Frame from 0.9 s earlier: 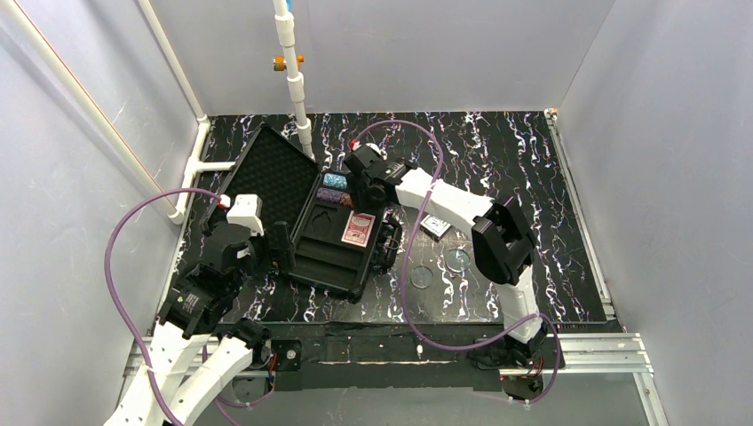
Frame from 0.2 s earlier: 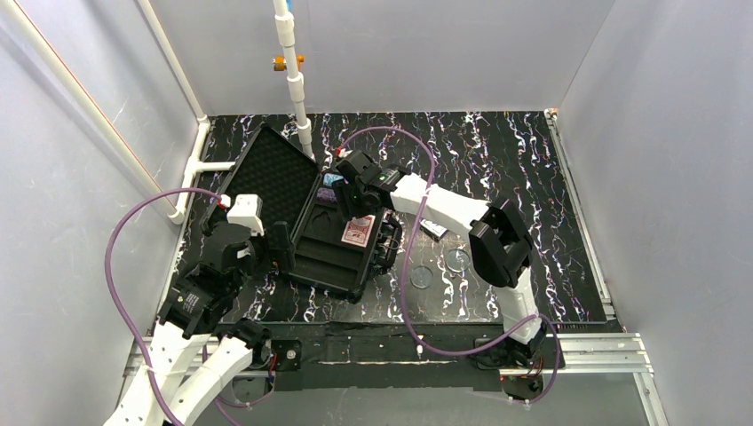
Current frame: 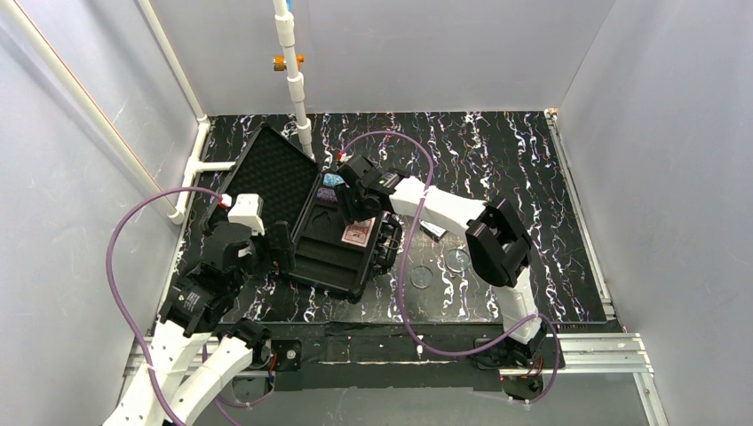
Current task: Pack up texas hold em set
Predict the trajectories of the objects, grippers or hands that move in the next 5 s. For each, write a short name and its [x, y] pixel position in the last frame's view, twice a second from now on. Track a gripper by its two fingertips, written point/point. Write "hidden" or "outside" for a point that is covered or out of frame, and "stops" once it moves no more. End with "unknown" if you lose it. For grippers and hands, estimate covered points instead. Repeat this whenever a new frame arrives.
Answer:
right gripper: [349, 222]/[362, 219] [349, 222]/[362, 219] [348, 227]/[361, 223] [348, 229]/[361, 225] [357, 227]/[369, 225] [379, 222]/[390, 222] [418, 205]/[443, 211] [428, 203]/[457, 212] [431, 206]/[458, 216] [431, 207]/[457, 218] [428, 202]/[452, 212]

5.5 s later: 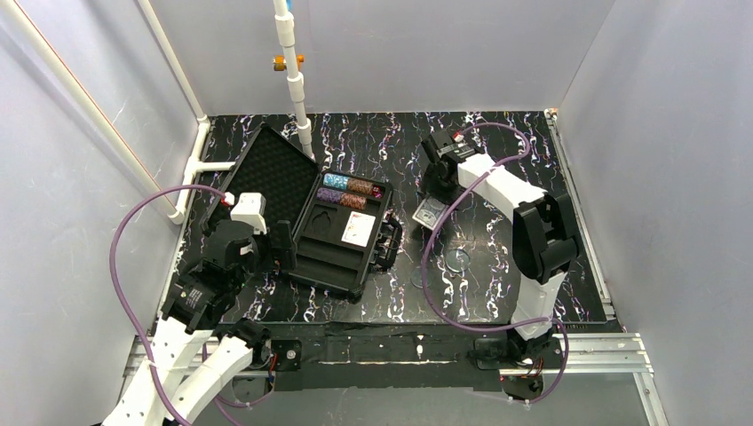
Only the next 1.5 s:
blue card deck: [431, 214] [412, 211] [393, 207] [364, 212]
right gripper: [425, 197]/[447, 206] [405, 194]/[429, 202] [385, 192]/[411, 199] [356, 196]/[382, 203]

